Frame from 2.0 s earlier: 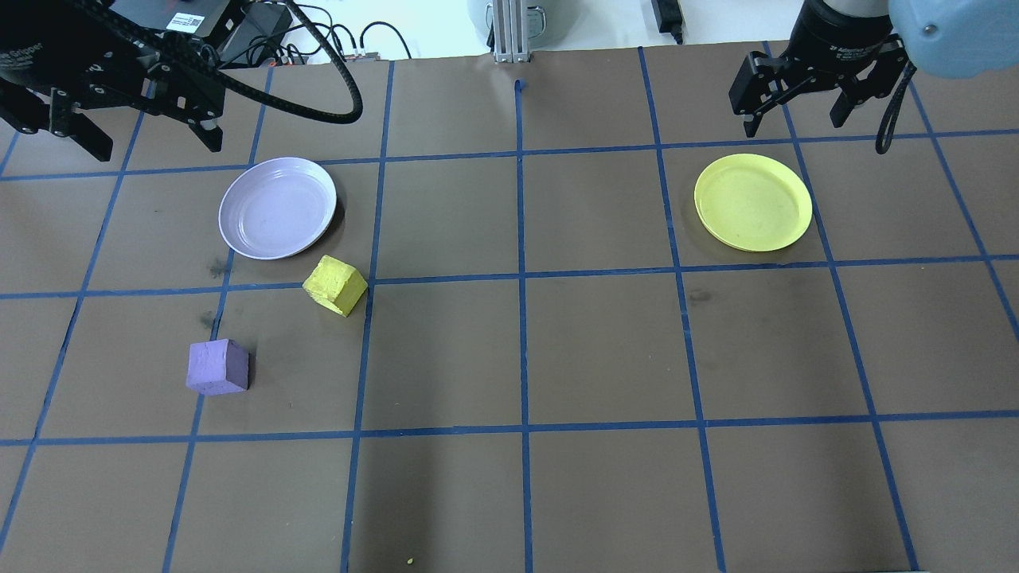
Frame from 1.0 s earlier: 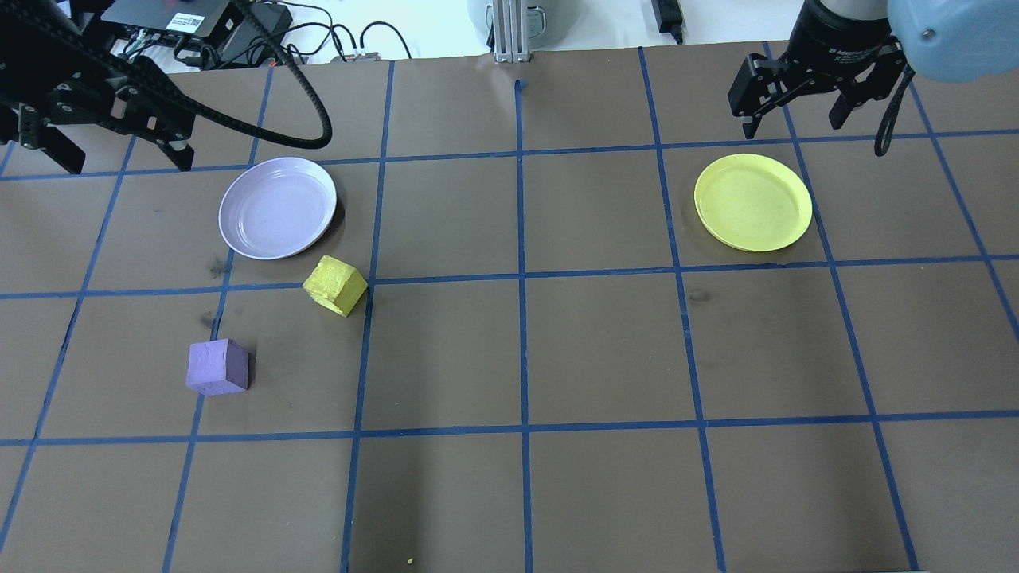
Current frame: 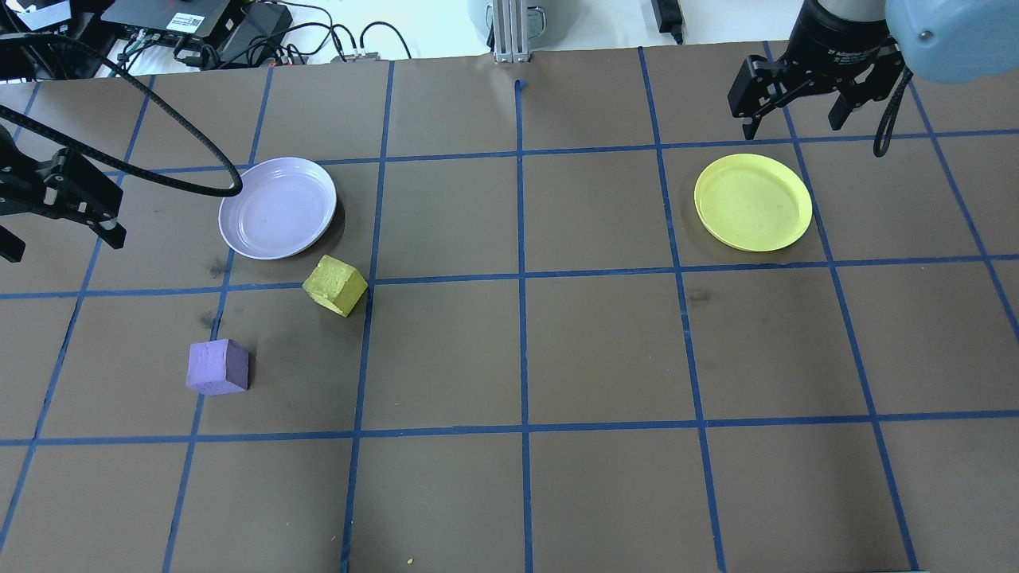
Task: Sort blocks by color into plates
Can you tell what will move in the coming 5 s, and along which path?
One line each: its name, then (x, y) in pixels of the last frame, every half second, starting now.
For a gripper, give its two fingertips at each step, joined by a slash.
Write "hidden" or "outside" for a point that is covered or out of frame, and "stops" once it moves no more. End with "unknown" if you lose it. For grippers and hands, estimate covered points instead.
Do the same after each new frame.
purple block: (218, 366) (218, 366) (218, 366) (218, 366) (218, 366) (218, 366) (218, 366) (217, 364) (206, 333) (200, 236) (218, 207)
left gripper: (16, 259)/(119, 247) (10, 293)/(112, 279) (63, 310)/(150, 293) (117, 317)/(191, 297) (148, 340)/(216, 320) (164, 357)/(230, 341) (180, 371)/(239, 360) (190, 368)/(236, 367) (177, 334)/(225, 336) (172, 235)/(219, 239) (191, 205)/(236, 208)

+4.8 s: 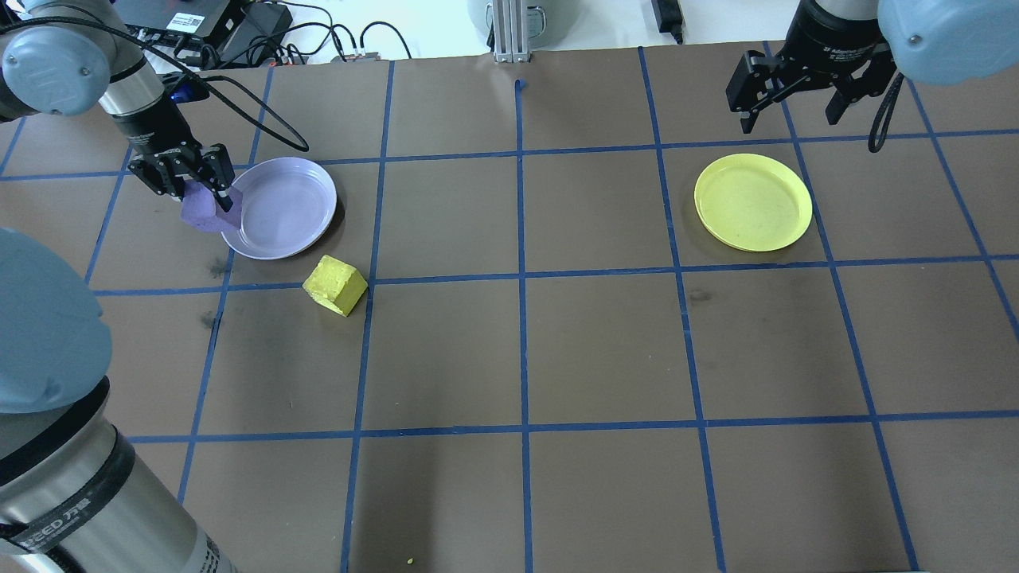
purple block: (210, 205) (230, 209) (246, 212) stops
left gripper: (183, 204)/(229, 207) (203, 207)/(246, 210) (217, 210)/(261, 211) (216, 208)/(267, 204) (233, 174)/(290, 178) (274, 180)/(327, 196) (294, 226)/(344, 248) (300, 251)/(349, 273) (308, 267)/(353, 287) stops

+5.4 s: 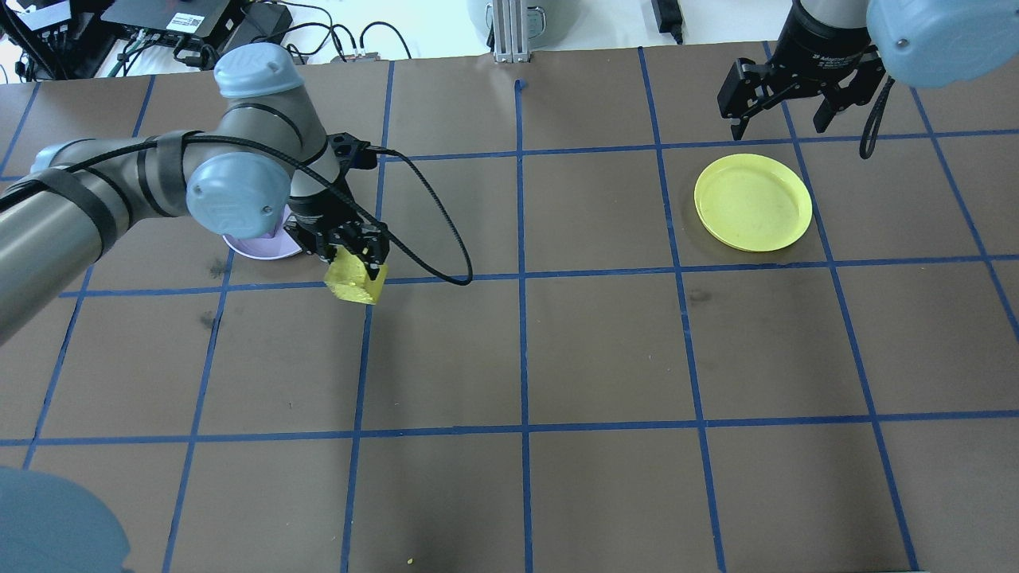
yellow block: (355, 274) (470, 277) (558, 301) (571, 302) stops
left gripper: (331, 263)/(374, 275) (447, 269)/(489, 269) (536, 295)/(579, 291) (548, 299)/(591, 294) (540, 294)/(595, 286) (469, 263)/(544, 250) (283, 200)/(372, 187) (175, 170)/(278, 163) (160, 158)/(265, 151) stops
right gripper: (736, 138)/(820, 131) (729, 140)/(811, 134) (736, 149)/(815, 142) (740, 145)/(821, 139) (744, 143)/(823, 135) (739, 142)/(818, 133) (725, 139)/(802, 125) (644, 174)/(716, 155) (577, 245)/(644, 222) (549, 287)/(615, 265) (534, 306)/(600, 285)

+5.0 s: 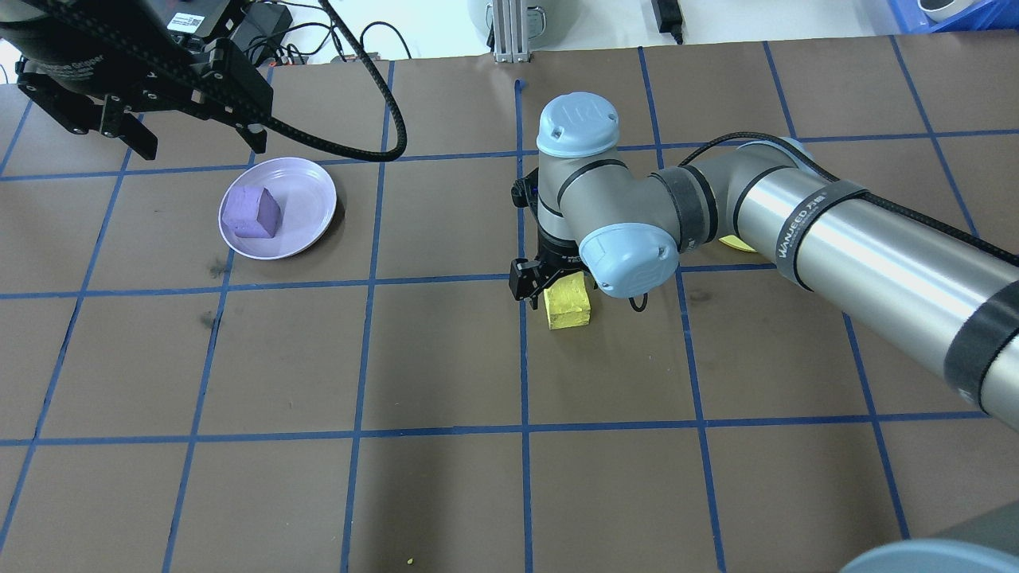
yellow block: (567, 299) (567, 299) (566, 299) (568, 284) (600, 223) (686, 192) (767, 174) (758, 181) (747, 185) stops
right gripper: (533, 307)/(599, 286) (532, 307)/(597, 286) (536, 305)/(593, 286) (548, 285)/(589, 270) (578, 222)/(621, 207) (666, 191)/(707, 174) (749, 174)/(789, 157) (743, 179)/(784, 162) (737, 175)/(790, 159) (747, 161)/(813, 144) (723, 167)/(804, 161)

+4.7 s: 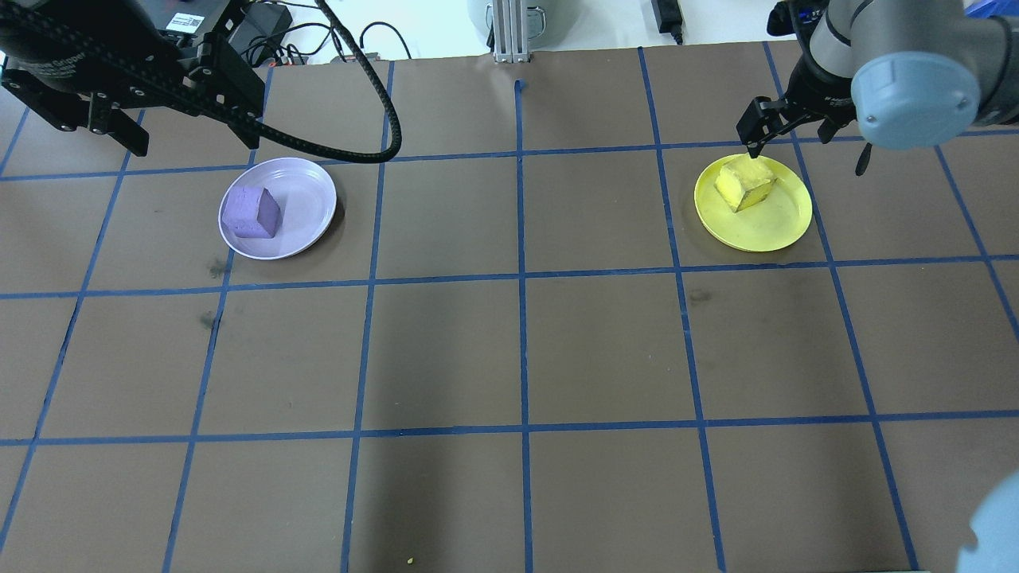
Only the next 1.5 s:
left gripper: (142, 154)/(255, 148) (139, 154)/(252, 148) (152, 141)/(260, 134) (169, 139)/(272, 133)
right gripper: (753, 156)/(823, 140) (708, 173)/(793, 171) (682, 188)/(774, 191) (680, 191)/(772, 194)

